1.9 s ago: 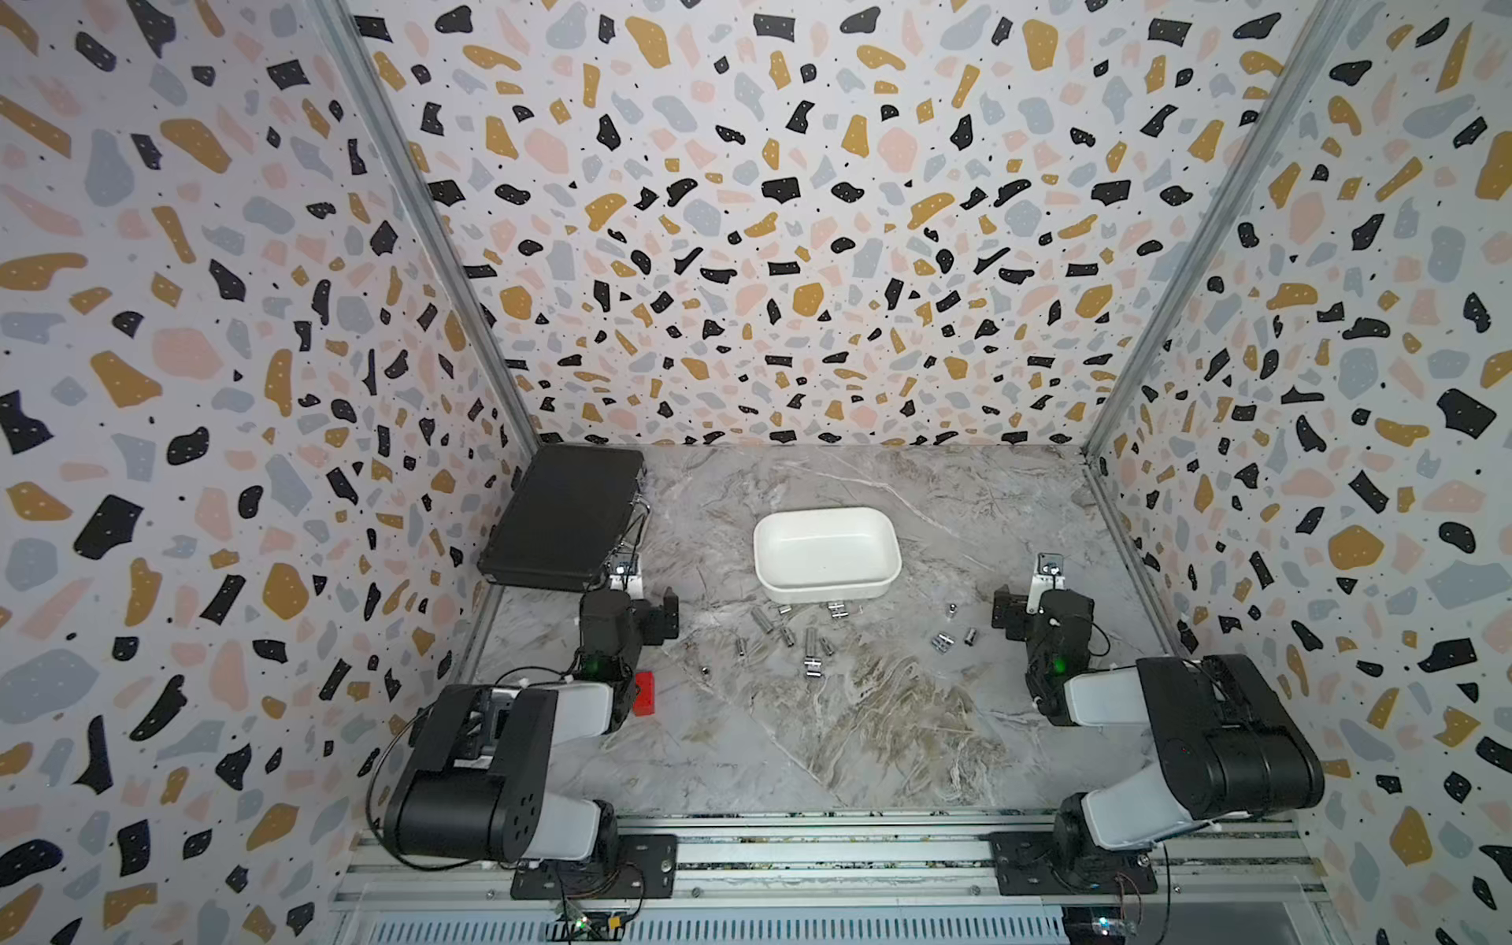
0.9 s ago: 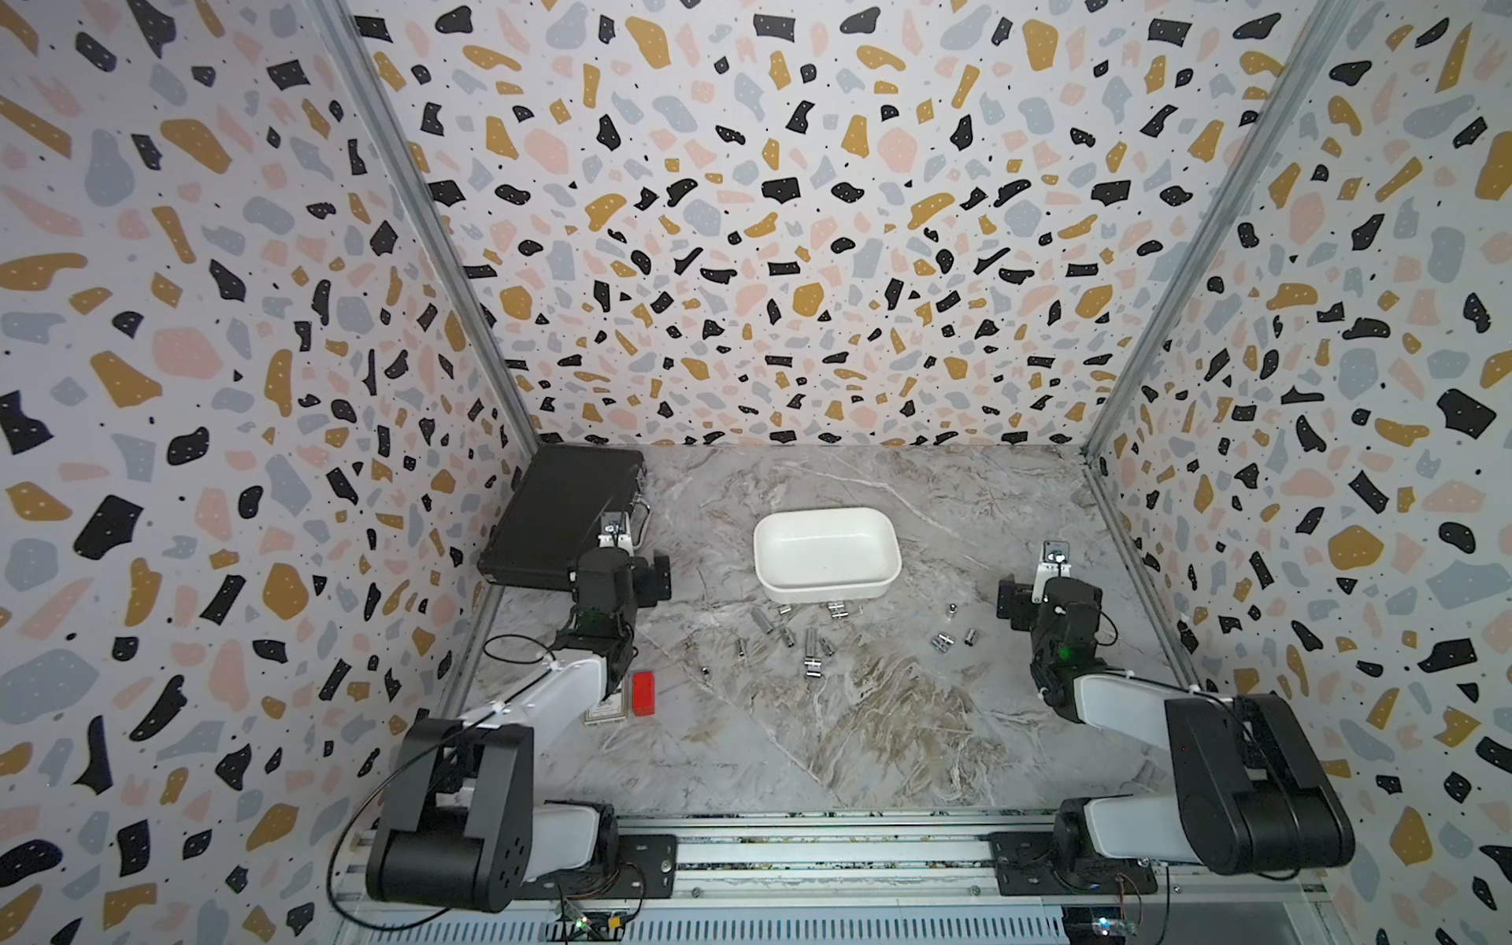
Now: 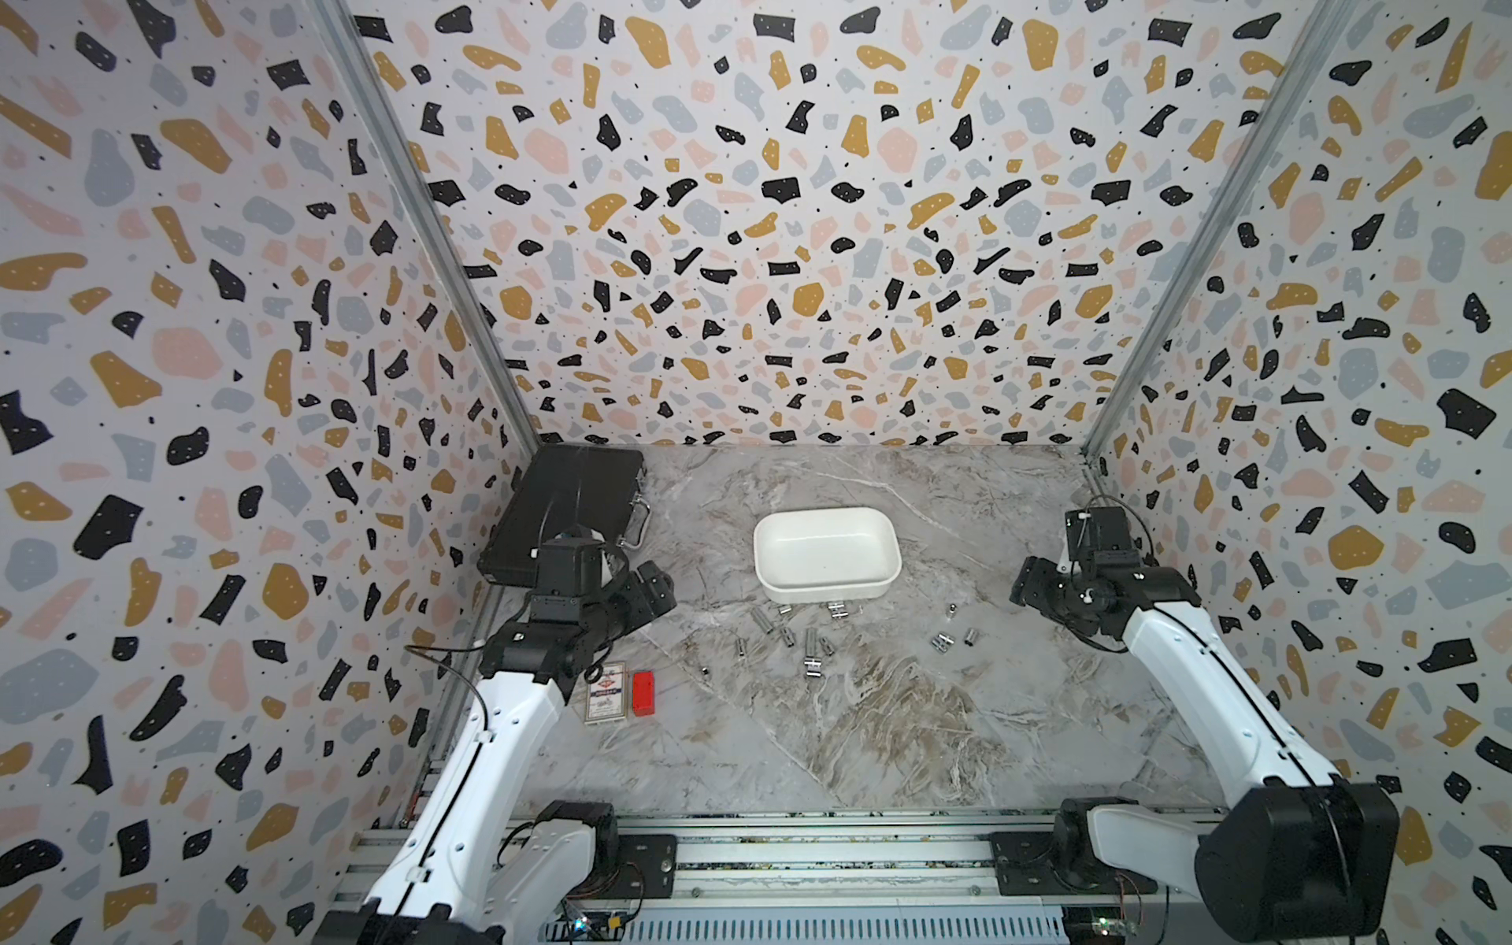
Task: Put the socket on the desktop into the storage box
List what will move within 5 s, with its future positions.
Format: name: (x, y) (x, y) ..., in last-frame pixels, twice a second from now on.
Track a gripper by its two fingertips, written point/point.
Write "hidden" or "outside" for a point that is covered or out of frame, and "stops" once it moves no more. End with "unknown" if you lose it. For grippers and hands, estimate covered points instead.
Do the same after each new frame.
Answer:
short chrome socket: (971, 636) (971, 636) (971, 636) (971, 636) (971, 636) (971, 636) (971, 636) (960, 596) (912, 561) (880, 549) (869, 558)
left gripper: (659, 574)/(673, 605) (709, 621)/(714, 647) (756, 636)/(756, 661) (756, 639)/(756, 665) (755, 641)/(755, 667) (754, 642)/(754, 668) (754, 643)/(754, 669) (750, 635)/(750, 659) (736, 630)/(736, 657) (721, 630)/(722, 658) (714, 634)/(717, 662)
right gripper: (1016, 588)/(1035, 610) (995, 621)/(1021, 640) (976, 628)/(995, 643) (967, 630)/(984, 641) (965, 632)/(980, 640) (966, 633)/(978, 640) (966, 631)/(978, 640) (955, 591)/(967, 601) (907, 556)/(919, 566) (876, 544)/(888, 554) (865, 545)/(883, 556)

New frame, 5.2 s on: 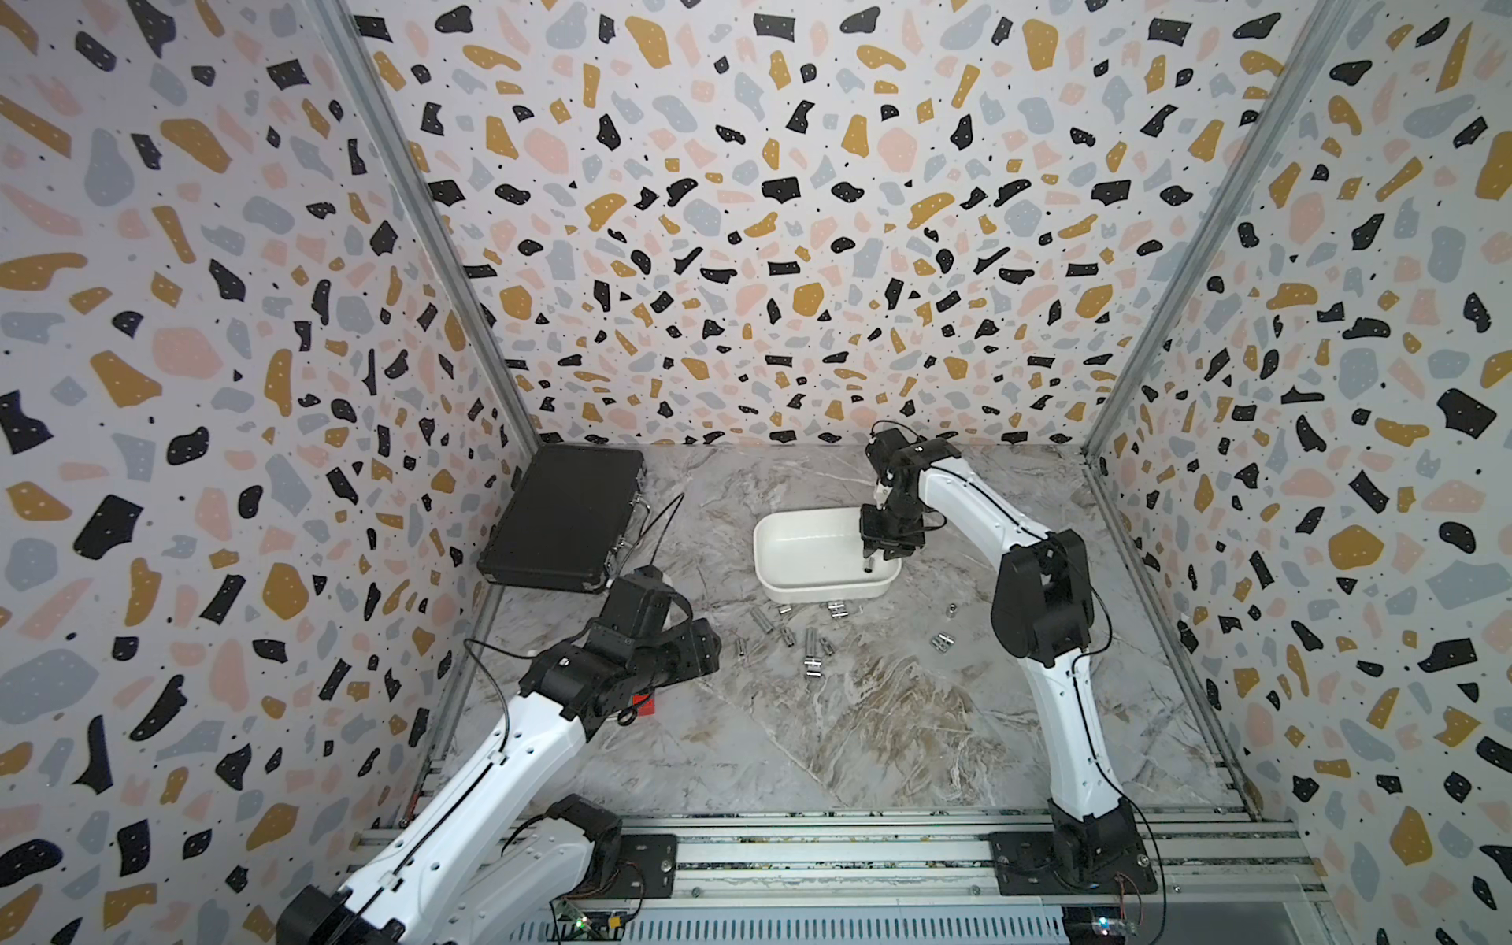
small chrome socket: (952, 610) (952, 610) (952, 610) (952, 610) (952, 610) (952, 610) (952, 610) (952, 610) (952, 604) (950, 586) (919, 548)
left gripper: (714, 636)/(716, 664) (711, 636)/(714, 666) (719, 640)/(721, 668) (747, 635)/(747, 663) (785, 629)/(783, 655) (806, 628)/(803, 654) (817, 624)/(813, 650) (817, 624)/(812, 650) (813, 624)/(808, 650) (803, 623)/(798, 649) (766, 617)/(763, 645)
right gripper: (862, 546)/(884, 558) (862, 541)/(886, 551) (895, 544)/(916, 553) (940, 581)/(961, 590) (951, 594)/(973, 604) (945, 599)/(967, 609) (940, 599)/(962, 609) (942, 603)/(958, 612) (945, 599)/(957, 606) (943, 581)/(955, 588) (912, 543)/(923, 551)

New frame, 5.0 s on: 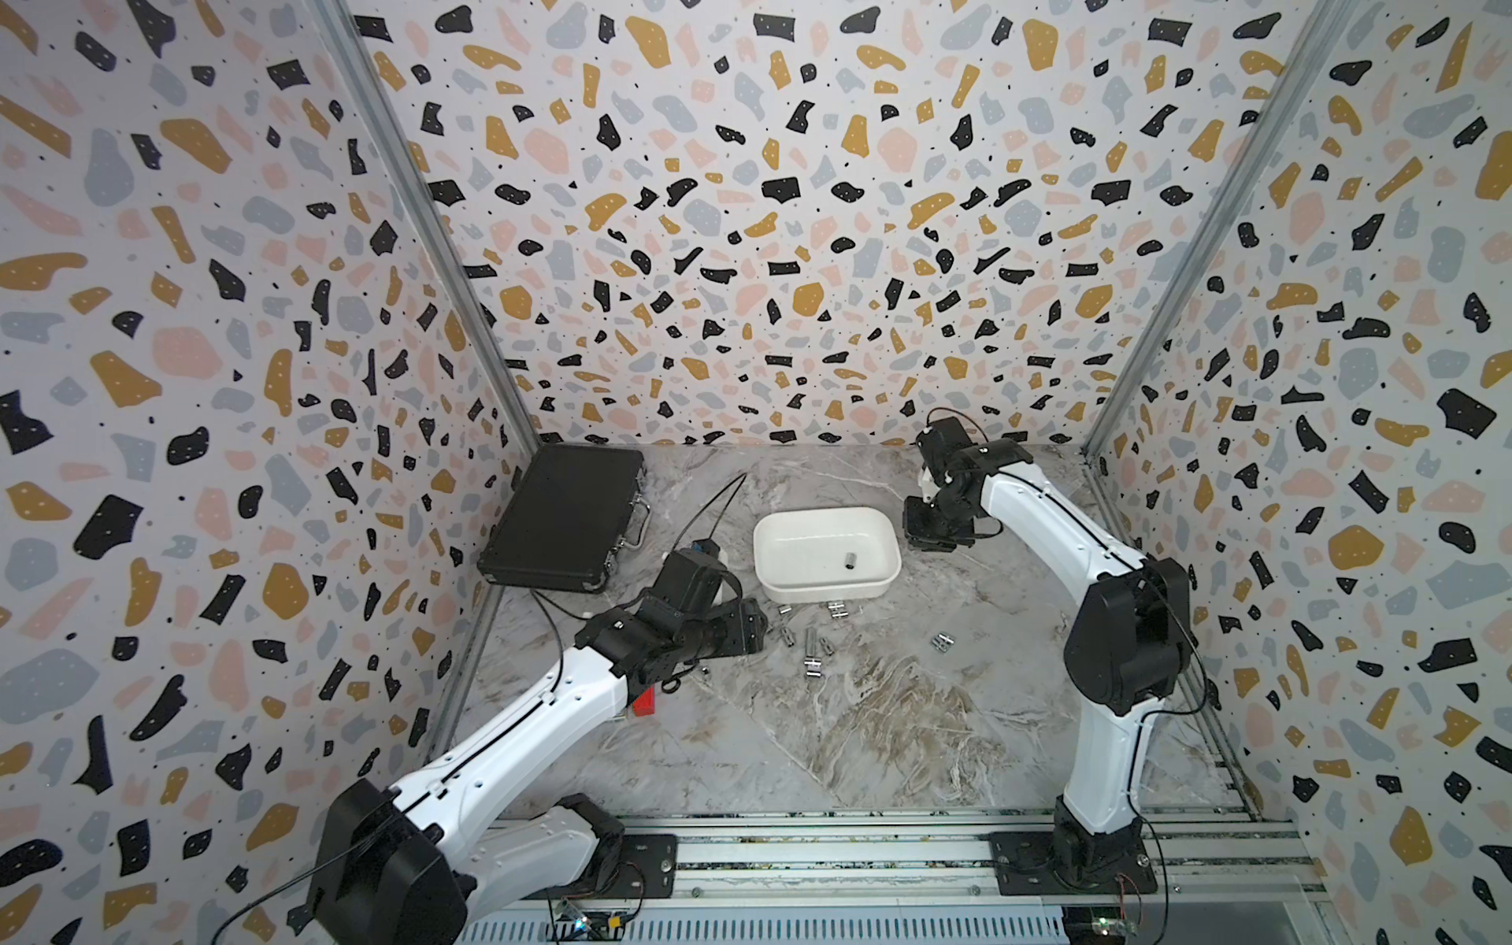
small chrome socket: (917, 546) (874, 543) stops
left gripper: (763, 617)/(761, 645) (737, 621)/(737, 650) (735, 627)/(735, 654) (732, 633)/(732, 659) (734, 633)/(734, 659) (743, 639)/(741, 667) (757, 649)/(751, 677) (781, 665)/(772, 693) (787, 670)/(778, 699) stops
right gripper: (910, 541)/(921, 548) (869, 539)/(881, 546) (860, 539)/(875, 547) (850, 539)/(869, 548) (850, 539)/(869, 548) (868, 555)/(888, 564) (891, 577)/(912, 586) (923, 610)/(944, 619) (931, 621)/(952, 631) stops

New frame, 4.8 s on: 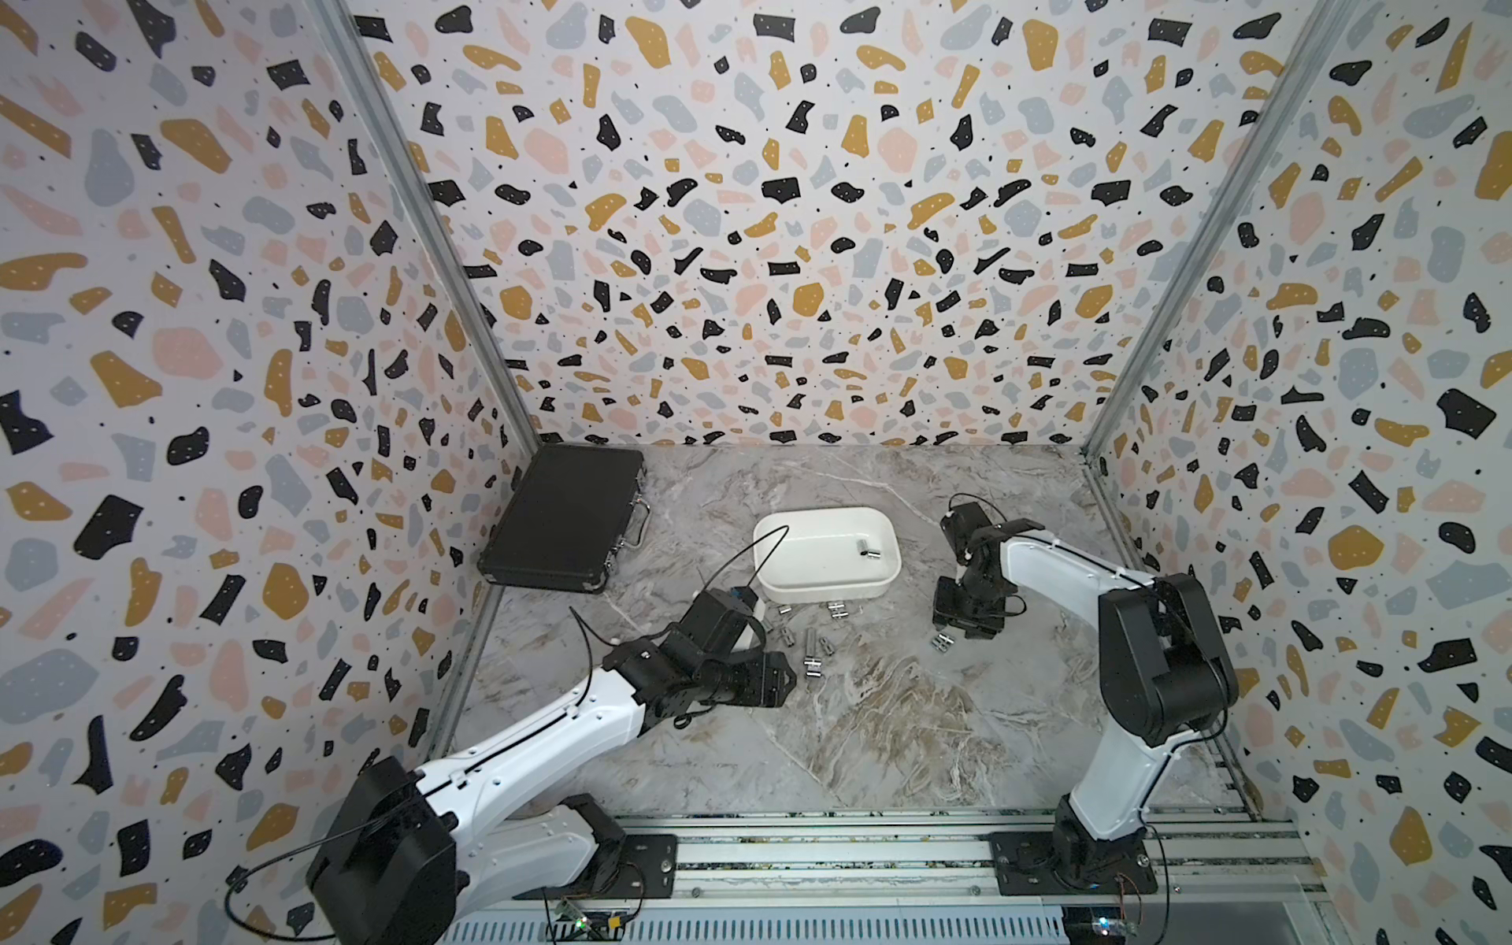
slim chrome socket: (945, 638) (945, 638) (945, 638) (945, 638) (948, 636) (945, 622) (911, 577) (880, 547) (860, 548) (851, 559) (850, 560)
left gripper: (791, 673)/(782, 702) (794, 671)/(784, 699) (794, 671)/(784, 699) (794, 671)/(784, 699) (792, 669)/(783, 698) (784, 665)/(775, 693) (758, 645)/(754, 672) (738, 631)/(738, 657) stops
right gripper: (933, 624)/(954, 636) (933, 624)/(954, 636) (935, 629)/(953, 639) (938, 633)/(952, 640) (941, 632)/(955, 639) (938, 617)/(952, 624) (904, 573)/(918, 580) (873, 542)/(887, 549) (853, 536)/(870, 544) stops

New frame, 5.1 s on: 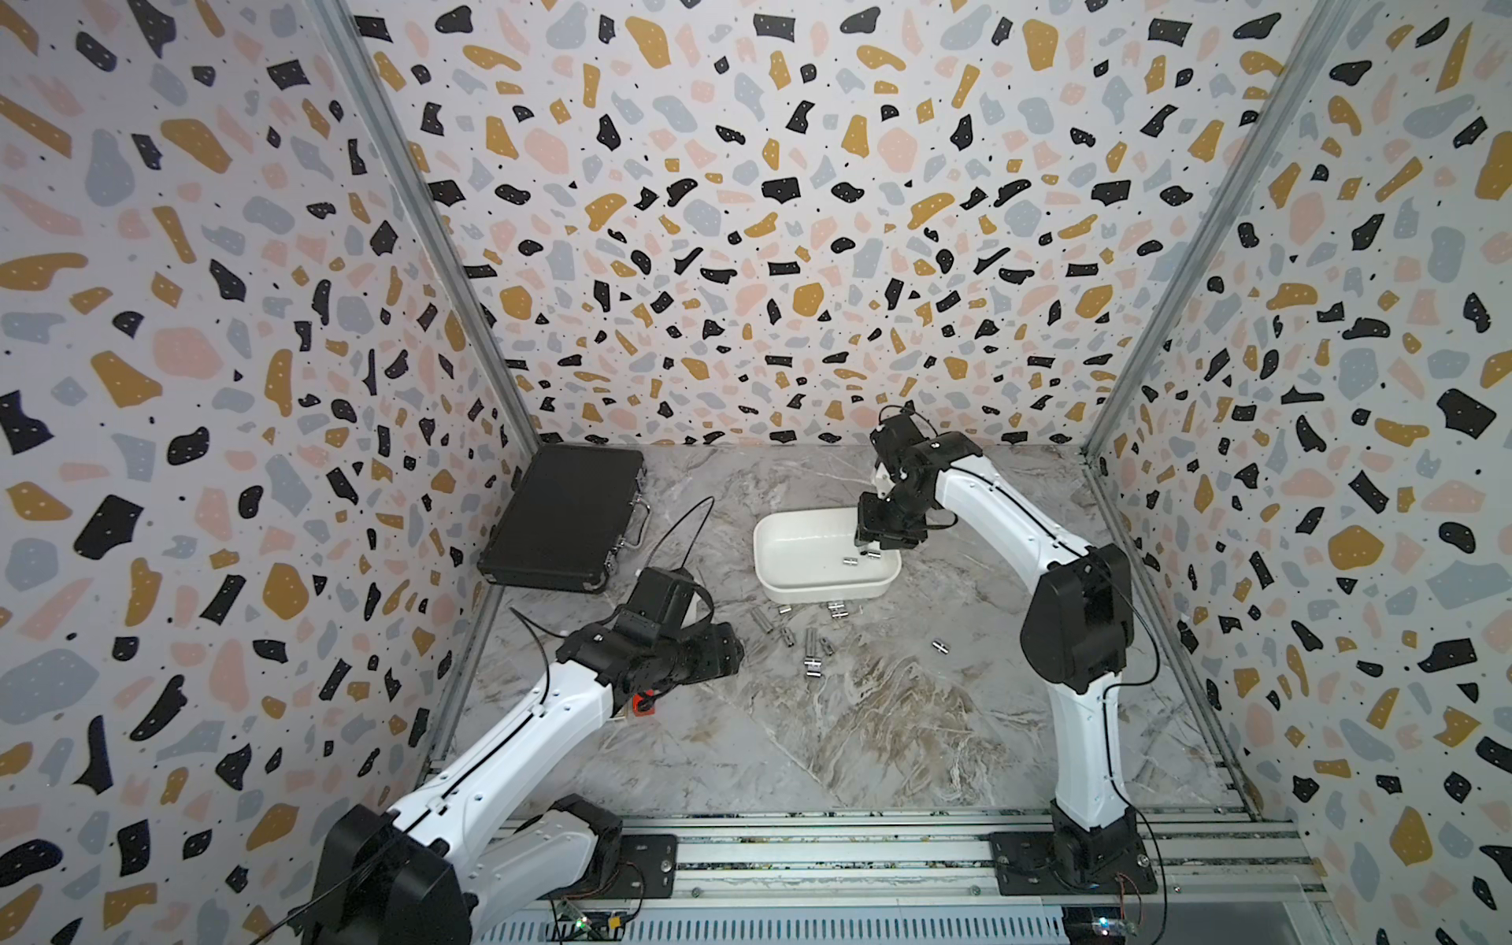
slim chrome socket: (938, 645) (938, 645) (938, 645) (938, 645) (938, 645) (938, 645) (938, 645) (934, 645) (933, 645) (920, 625) (898, 581)
left gripper: (740, 640)/(737, 666) (761, 654)/(756, 683) (794, 673)/(787, 699) (812, 675)/(804, 701) (822, 676)/(813, 702) (822, 676)/(813, 702) (821, 677)/(811, 703) (820, 678)/(810, 704) (813, 675)/(805, 702) (790, 662)/(785, 691) (754, 640)/(751, 669)
right gripper: (858, 541)/(879, 550) (884, 581)/(905, 591) (929, 619)/(950, 628) (930, 625)/(951, 635) (929, 636)/(950, 645) (927, 636)/(950, 647) (926, 637)/(946, 649) (926, 640)/(942, 648) (926, 640)/(940, 647) (913, 620)/(927, 627) (891, 576)/(905, 584)

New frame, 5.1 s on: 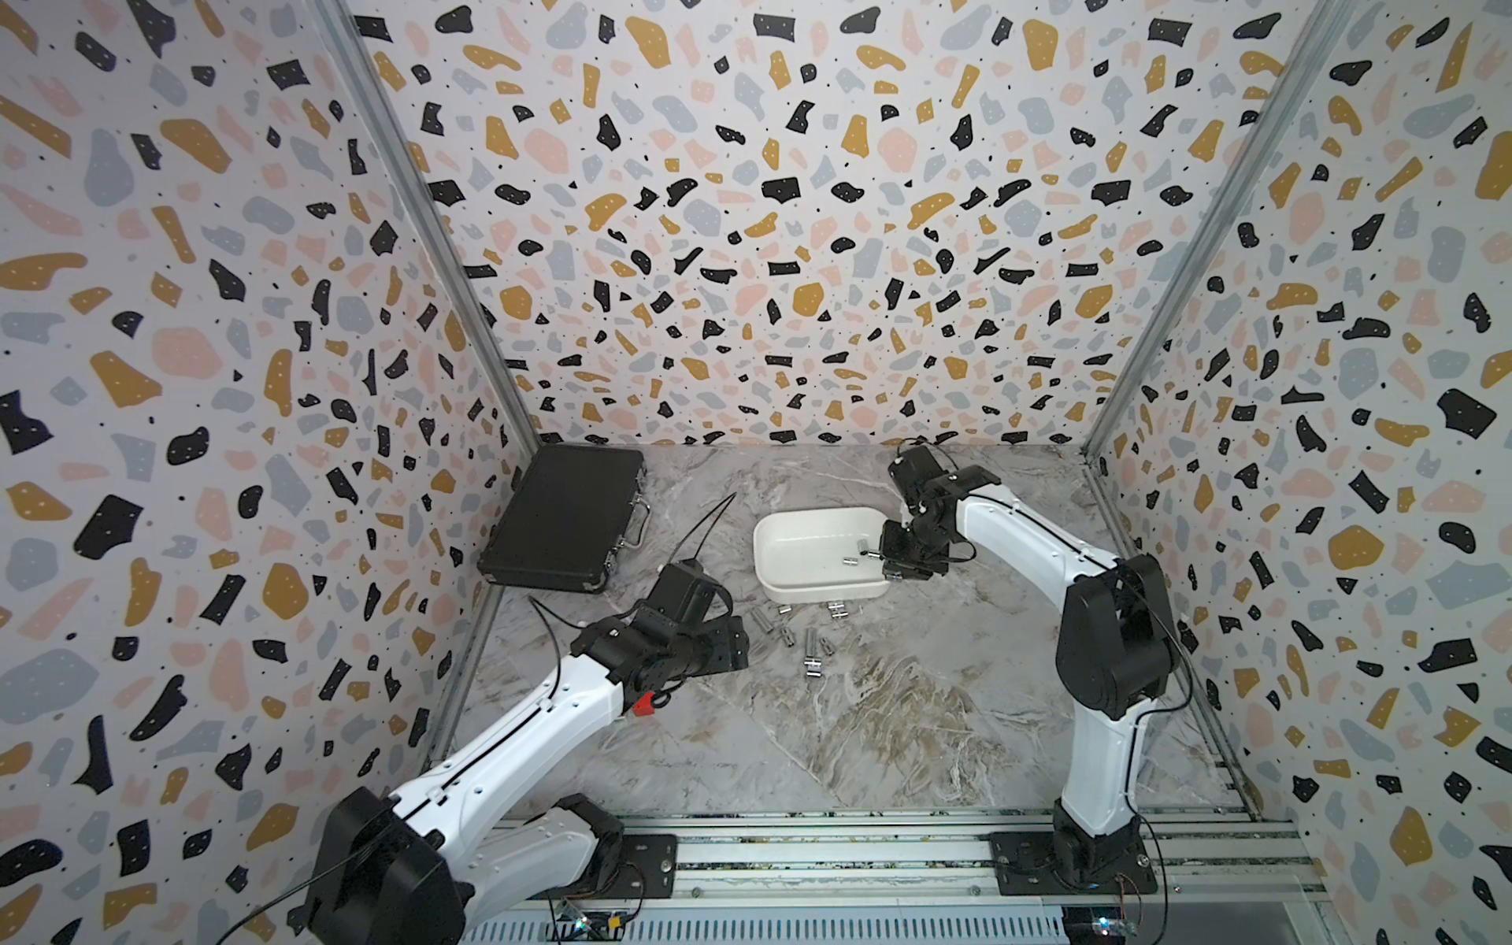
slim chrome socket: (850, 560) (850, 560) (850, 560) (850, 560) (815, 572) stops
slim chrome socket: (893, 572) (867, 550) (852, 546) (843, 546) (853, 550) (855, 555) hidden (855, 555) stops
left gripper: (747, 636)/(744, 664) (732, 626)/(730, 654) (731, 630)/(729, 657) (728, 636)/(728, 661) (728, 636)/(728, 661) (725, 640)/(725, 666) (721, 648)/(721, 674) (717, 653)/(718, 679) (716, 654)/(718, 680) (717, 651)/(720, 673) (702, 671)/(718, 676)
right gripper: (886, 567)/(900, 574) (860, 546)/(874, 553) (845, 541)/(859, 548) (836, 541)/(850, 548) (832, 541)/(853, 550) (834, 546)/(855, 555) (848, 568)/(866, 579) (856, 607)/(872, 621) (858, 653)/(874, 669) (858, 664)/(874, 678) (860, 666)/(877, 680)

